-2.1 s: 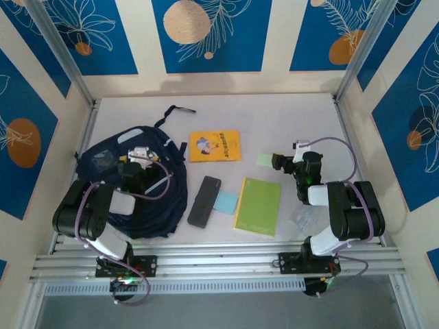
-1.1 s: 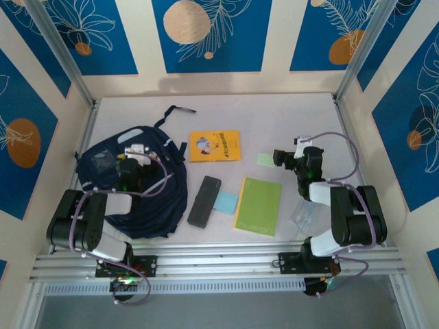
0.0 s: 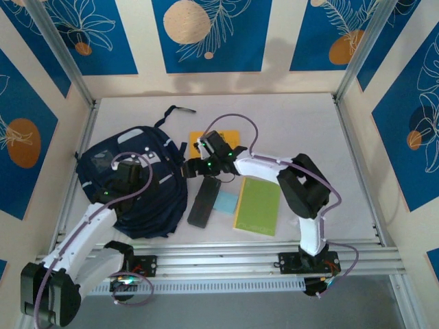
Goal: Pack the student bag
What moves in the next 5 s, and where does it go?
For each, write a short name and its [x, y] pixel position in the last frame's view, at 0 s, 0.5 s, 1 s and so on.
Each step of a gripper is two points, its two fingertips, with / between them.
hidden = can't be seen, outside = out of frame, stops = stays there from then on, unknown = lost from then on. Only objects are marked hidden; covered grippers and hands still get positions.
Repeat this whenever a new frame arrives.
navy blue backpack: [136, 181] [151, 167] [166, 153] [177, 146] [178, 147] [180, 143] [185, 144] [187, 149] [188, 147] [192, 141] [196, 134]
yellow book: [215, 146] [215, 146] [215, 146] [215, 146] [215, 146] [215, 146] [217, 152] [221, 162] stops
left gripper: [103, 193]/[152, 185] [125, 185]/[157, 182] [146, 177]/[162, 180] [159, 173]/[164, 178] [156, 171]/[161, 175] [156, 164]/[160, 168] [157, 151]/[160, 155] [148, 137]/[159, 138] [141, 137]/[163, 136] [151, 142]/[165, 143] [161, 146]/[168, 149]
right gripper: [183, 167]/[185, 173] [193, 149]/[194, 155] [203, 131]/[204, 136] [211, 122]/[212, 127] [214, 141]/[223, 147] [218, 147]/[229, 154] [208, 157]/[218, 163] [199, 164]/[215, 171] [219, 141]/[232, 149] [221, 138]/[229, 145] [222, 135]/[227, 141]

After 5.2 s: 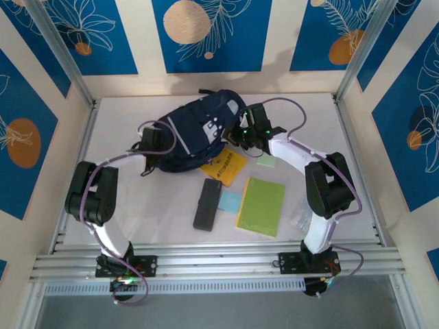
navy blue backpack: [198, 132] [186, 133] [180, 132] [180, 132] [182, 130] [188, 131] [194, 131] [193, 133] [197, 132] [200, 130] [201, 129]
left gripper: [165, 148]/[169, 152] [165, 152]/[185, 161] [176, 164]/[193, 177] [189, 156]/[195, 164] [192, 158]/[195, 163] [183, 164]/[186, 169] [173, 170]/[176, 176] [182, 170]/[185, 175] [197, 167]/[199, 172] stops
right gripper: [223, 134]/[226, 139] [216, 140]/[219, 146] [211, 141]/[215, 147] [212, 140]/[215, 146] [213, 139]/[217, 145] [222, 136]/[226, 142] [230, 132]/[235, 138] [231, 125]/[242, 140] [219, 145]/[232, 163] [213, 158]/[221, 169] [214, 159]/[219, 165]

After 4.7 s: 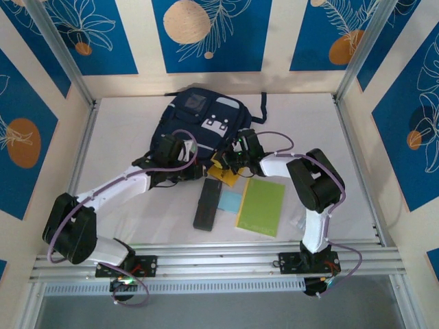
navy blue backpack: [200, 128] [202, 130] [199, 129] [197, 128] [197, 128] [197, 128] [197, 128] [200, 130] [204, 134] [206, 134] [201, 125]
left gripper: [200, 167]/[204, 171] [198, 170]/[201, 175] [200, 167]/[204, 173] [201, 163]/[206, 171] [202, 160]/[206, 169] [201, 163]/[204, 169] [200, 165]/[203, 170] [192, 166]/[195, 171] [176, 168]/[179, 173] [179, 169]/[182, 174] [187, 178]/[192, 188]
right gripper: [213, 159]/[217, 165] [215, 158]/[220, 164] [211, 159]/[215, 165] [209, 160]/[212, 165] [209, 161]/[212, 165] [209, 161]/[212, 165] [209, 161]/[212, 166] [213, 160]/[217, 165] [222, 158]/[226, 163] [226, 153]/[230, 158] [230, 134]/[236, 139]

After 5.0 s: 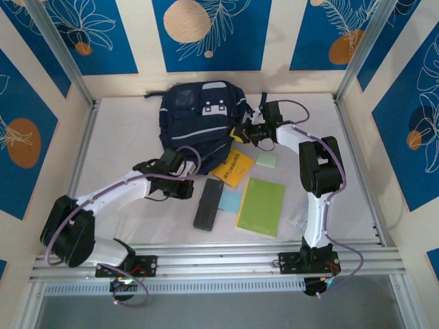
navy blue backpack: [201, 125] [204, 127] [206, 128] [209, 129] [211, 131] [209, 132] [209, 136] [202, 140] [189, 142] [189, 140] [193, 138]
left gripper: [187, 178]/[192, 188] [188, 162]/[193, 171] [192, 163]/[197, 170] [196, 163]/[200, 169] [199, 165]/[202, 169] [198, 169]/[200, 173] [193, 171]/[195, 175] [184, 178]/[187, 182] [176, 184]/[178, 188] [162, 172]/[164, 176] [163, 167]/[166, 171]
right gripper: [230, 134]/[236, 139] [233, 138]/[238, 144] [232, 143]/[240, 152] [231, 147]/[241, 159] [229, 151]/[241, 165] [225, 157]/[233, 165] [227, 160]/[232, 165] [229, 157]/[234, 161] [224, 152]/[228, 156] [225, 152]/[229, 156] [228, 151]/[232, 156]

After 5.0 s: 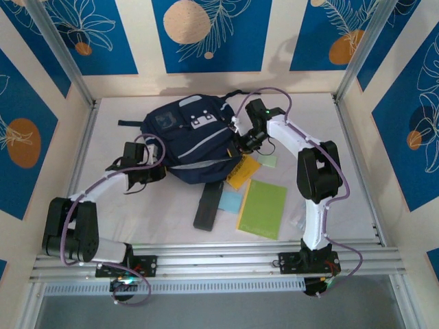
navy blue backpack: [193, 138] [195, 142] [194, 142] [192, 141] [186, 139] [177, 136] [167, 135] [165, 134] stops
left gripper: [163, 167]/[166, 171] [176, 171]/[178, 175] [176, 171]/[179, 176] [171, 171]/[174, 175] [160, 167]/[163, 171] [152, 161]/[159, 166] [146, 159]/[159, 165] [171, 163]/[188, 169] [201, 159]/[213, 170] [208, 157]/[218, 169] [212, 156]/[220, 169]
right gripper: [228, 151]/[232, 156] [229, 155]/[248, 164] [222, 171]/[236, 182] [225, 175]/[230, 179] [220, 171]/[225, 175] [206, 168]/[212, 172] [185, 167]/[194, 171] [222, 153]/[236, 159] [254, 158]/[267, 165] [249, 160]/[262, 167] [244, 160]/[256, 165]

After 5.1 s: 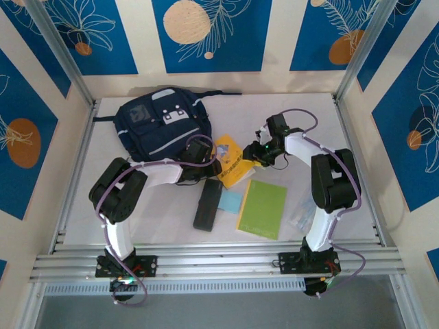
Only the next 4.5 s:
yellow book: [229, 161] [227, 161] [233, 155] [232, 159] [236, 150] [235, 134] [223, 127] [221, 133] [230, 140] [237, 144]
left gripper: [212, 156]/[220, 169] [213, 156]/[222, 169] [220, 151]/[226, 162] [221, 154]/[224, 161] [224, 147]/[227, 152] [224, 132]/[227, 136] [212, 128]/[216, 132] [198, 136]/[204, 142] [182, 144]/[192, 154] [170, 149]/[183, 162]
right gripper: [244, 159]/[255, 164] [245, 161]/[250, 164] [245, 152]/[250, 156] [247, 157]/[251, 161] [249, 158]/[258, 169] [240, 152]/[250, 171] [226, 147]/[229, 162] [229, 151]/[230, 157] [239, 154]/[241, 159] [247, 156]/[248, 162]

